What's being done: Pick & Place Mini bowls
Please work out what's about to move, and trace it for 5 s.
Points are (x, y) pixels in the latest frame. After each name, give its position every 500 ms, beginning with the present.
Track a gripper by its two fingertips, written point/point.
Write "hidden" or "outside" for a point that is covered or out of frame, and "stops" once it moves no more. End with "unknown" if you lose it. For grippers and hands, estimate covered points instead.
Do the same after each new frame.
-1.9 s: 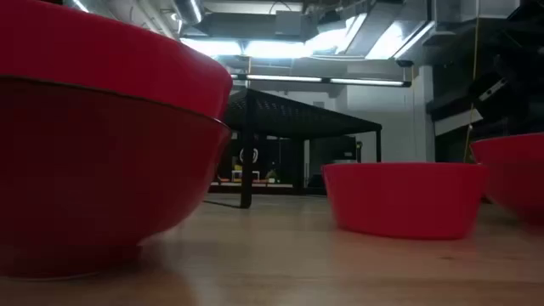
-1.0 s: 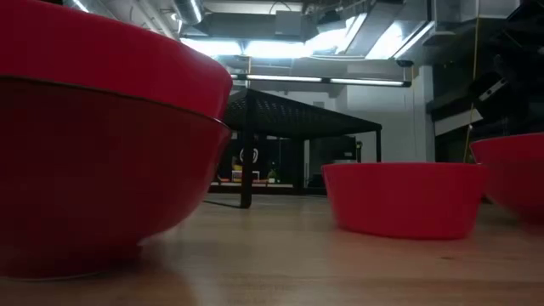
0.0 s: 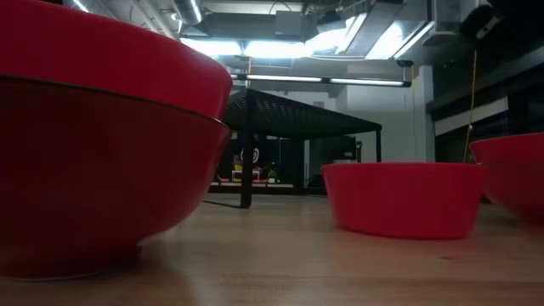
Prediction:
small red plastic bowl: (405, 200) (405, 200) (405, 200) (405, 200) (405, 200) (405, 200) (411, 187) (425, 136) hidden hidden hidden
black robot gripper: (512, 61)/(542, 47) (459, 76)/(506, 55) (403, 65)/(450, 41) (445, 53)/(506, 38) (426, 107)/(486, 100) (421, 174)/(464, 178) (452, 192)/(461, 196) (486, 121)/(496, 123) outside outside outside

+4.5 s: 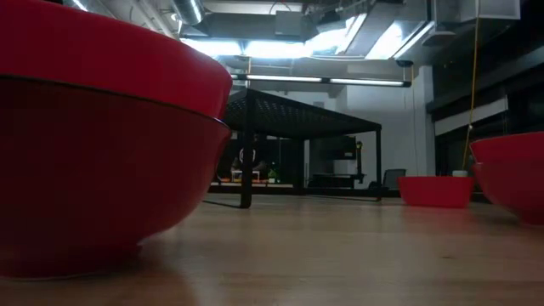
small red plastic bowl: hidden hidden hidden (280, 29) (306, 72) (313, 100) (316, 109) stops
black robot gripper: outside outside outside (272, 24)/(269, 26) (294, 68)/(290, 69) (303, 99)/(299, 99) (306, 108)/(302, 108) (310, 103)/(298, 105) outside outside outside

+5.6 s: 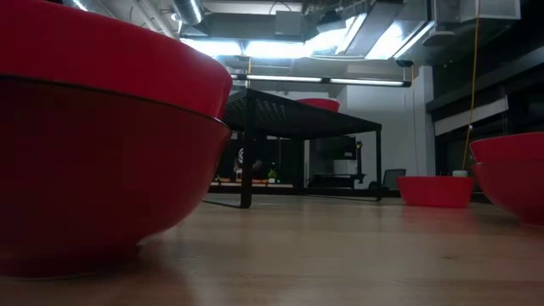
dark red ceramic bowl: hidden hidden hidden hidden hidden hidden hidden hidden (503, 75) (415, 32) (325, 18)

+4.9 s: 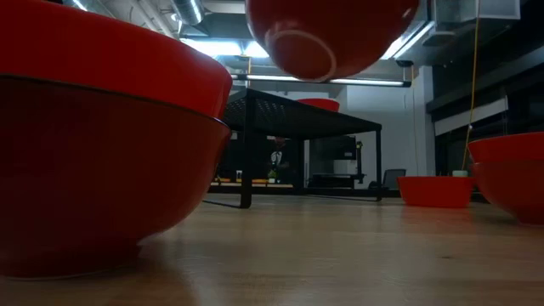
dark red ceramic bowl: (332, 15) (297, 26) (285, 7) (267, 20) (269, 25) (263, 46) (260, 73) (256, 79) (254, 82) stops
black robot gripper: outside outside outside (269, 8)/(268, 10) (277, 20)/(276, 23) (269, 43)/(268, 45) (266, 73)/(264, 74) (266, 75)/(262, 76) (265, 44)/(253, 49) (277, 13)/(263, 19) outside

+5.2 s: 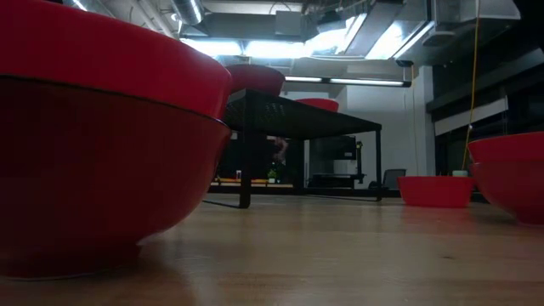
small red plastic bowl: (532, 162) (532, 162) (532, 162) (532, 162) (532, 162) (532, 162) (532, 162) (534, 161) (535, 160) (536, 133) (525, 97)
black robot gripper: outside outside outside outside outside outside (516, 135)/(540, 127) (518, 144)/(528, 141) (520, 154)/(517, 154) (522, 125)/(516, 127) (510, 84)/(504, 86)

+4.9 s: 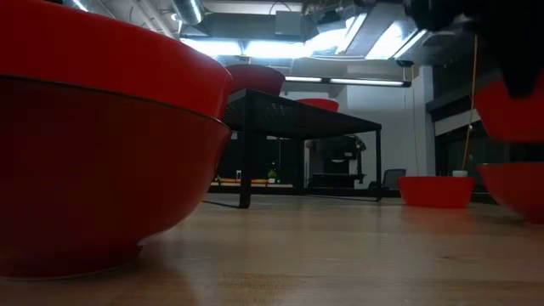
small red plastic bowl: (536, 107) (478, 55) (409, 34) (358, 31) (338, 45) (318, 58) (309, 82) (318, 94) stops
black robot gripper: (524, 95)/(518, 97) (451, 39)/(445, 41) (385, 15)/(380, 17) (342, 12)/(338, 14) (330, 33)/(326, 34) (314, 47)/(311, 48) (309, 72)/(306, 74) (316, 86)/(314, 88) (312, 87)/(309, 88) (314, 87)/(310, 88) (316, 86)/(309, 88)

